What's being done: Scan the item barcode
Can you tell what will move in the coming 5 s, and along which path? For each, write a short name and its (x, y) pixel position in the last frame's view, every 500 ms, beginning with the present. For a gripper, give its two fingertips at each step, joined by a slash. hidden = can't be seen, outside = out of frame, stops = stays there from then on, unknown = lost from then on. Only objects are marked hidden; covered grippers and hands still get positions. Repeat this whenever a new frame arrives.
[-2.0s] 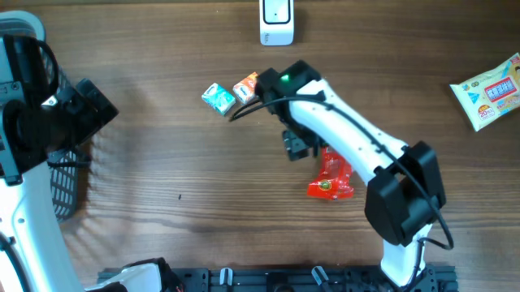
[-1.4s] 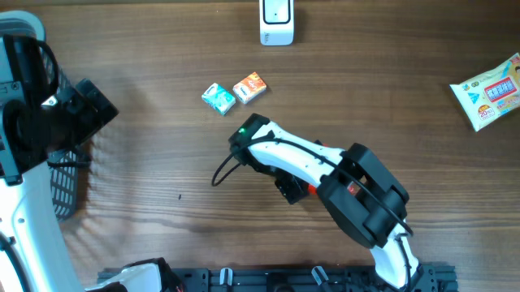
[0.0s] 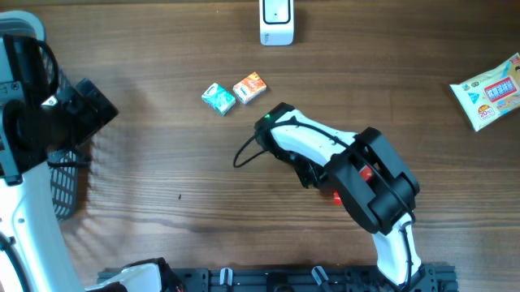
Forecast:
red Hacks candy bag: (351, 178) (357, 180) (364, 180) (359, 173) (307, 147) (247, 158) (225, 166) stops
robot's left gripper: (58, 145)/(103, 107) (58, 145)/(103, 108) (58, 145)/(103, 107) (58, 145)/(103, 107) (58, 145)/(103, 107) (58, 145)/(103, 108) (58, 145)/(103, 107) (58, 145)/(103, 107) (66, 123)/(108, 86) (183, 166)/(221, 149) (216, 185)/(237, 175)
robot's right gripper: (336, 180)/(345, 173) (321, 188)/(352, 166) (352, 187)/(385, 171) (361, 176)/(374, 171) (310, 147)/(313, 146) (243, 148)/(249, 148) (311, 125)/(336, 130) (249, 146)/(277, 145) (299, 120)/(333, 124) (293, 92)/(326, 94) (293, 91)/(326, 93)

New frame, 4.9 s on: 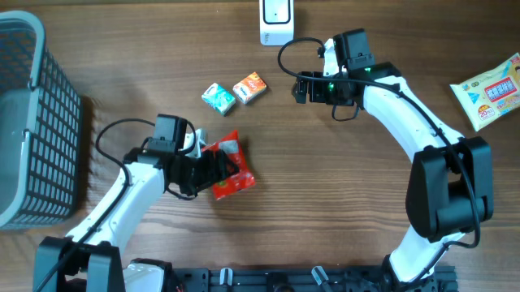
red Hacks candy bag: (227, 165) (229, 161) (230, 157) (223, 161) (192, 153) (219, 166) (240, 164) (247, 160) stops
robot's left gripper: (214, 182)/(236, 171) (214, 182)/(234, 172) (214, 167)/(238, 154) (227, 168)/(228, 167) (179, 152)/(179, 152) (192, 177)/(214, 176) (263, 146)/(289, 145) (184, 133)/(229, 116) (101, 152)/(137, 118) (77, 154)/(105, 113) (77, 154)/(105, 113)
robot's right gripper: (293, 91)/(326, 93) (293, 91)/(326, 93) (293, 91)/(326, 93) (293, 91)/(326, 93) (293, 91)/(326, 93) (293, 91)/(326, 93) (293, 91)/(326, 93) (293, 91)/(326, 93) (278, 64)/(298, 92) (242, 90)/(281, 80) (242, 145)/(242, 145)

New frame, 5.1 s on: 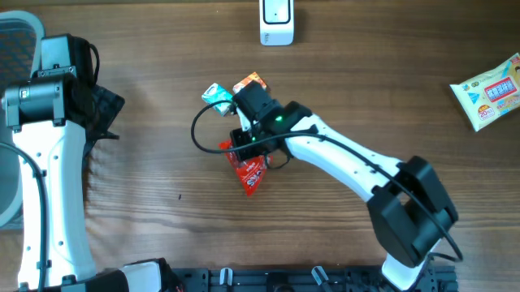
red Hacks candy bag: (247, 160) (262, 166) (276, 173) (297, 176) (310, 174) (312, 173) (314, 174) (323, 187) (323, 186) (329, 182) (330, 179)
robot's right gripper: (239, 150)/(239, 150) (270, 154)/(270, 154) (284, 173)/(284, 173) (282, 157)/(282, 157) (304, 158)/(304, 158) (310, 179)/(310, 179) (326, 186)/(326, 186) (329, 198)/(329, 198) (321, 175)/(322, 174) (340, 150)/(340, 150) (305, 164)/(342, 161)

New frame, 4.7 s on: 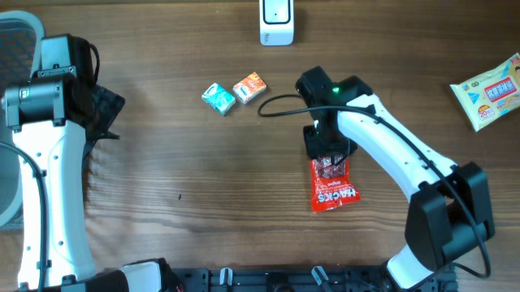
red Hacks candy bag: (331, 180) (329, 178) (327, 176) (326, 171) (329, 151) (333, 132) (284, 42) (275, 25) (266, 14) (393, 23) (469, 50)
robot's right gripper: (314, 156)/(335, 153) (324, 148)/(357, 155) (317, 174)/(343, 186) (318, 178)/(339, 194) (327, 183)/(328, 183) (339, 134)/(340, 135) (292, 49)/(293, 49) (276, 29)/(276, 30) (264, 12)/(264, 12) outside (479, 60)/(485, 88)

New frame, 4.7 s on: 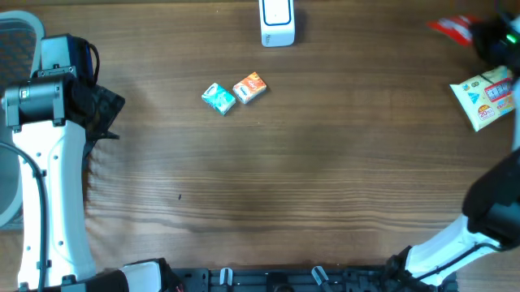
red Hacks candy bag: (463, 29) (473, 63) (479, 84) stops
small orange tissue pack: (249, 88) (249, 88) (249, 88) (249, 88) (253, 92) (269, 113) (288, 133) (287, 133) (285, 134) (279, 121) (274, 109)
robot's right gripper: (476, 28)/(476, 29) (470, 63)/(478, 97) (398, 42)/(419, 72) (228, 80)/(262, 83) (240, 71)/(252, 73) (268, 101)/(268, 101) (279, 123)/(317, 123) (290, 132)/(317, 149) (286, 136)/(296, 145) (296, 140)/(296, 140) (279, 114)/(279, 114)

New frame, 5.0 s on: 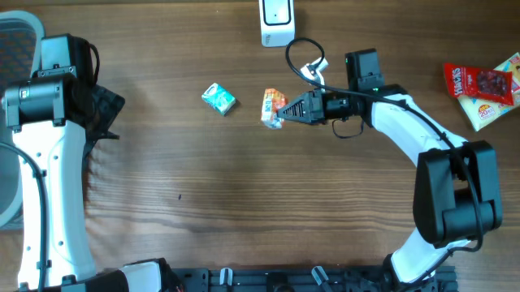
small orange tissue pack: (274, 109) (274, 102) (272, 86) (291, 49) hidden hidden (446, 35) (463, 58) (469, 61) (466, 53) (466, 53)
robot's right gripper: (279, 114)/(279, 114) (278, 107)/(277, 107) (277, 97)/(277, 96) (298, 87)/(299, 87) outside (282, 3)/(282, 3) (422, 25)/(423, 25) (454, 62)/(455, 62) (471, 77)/(498, 79) (406, 64)/(446, 67) (268, 68)/(295, 66)

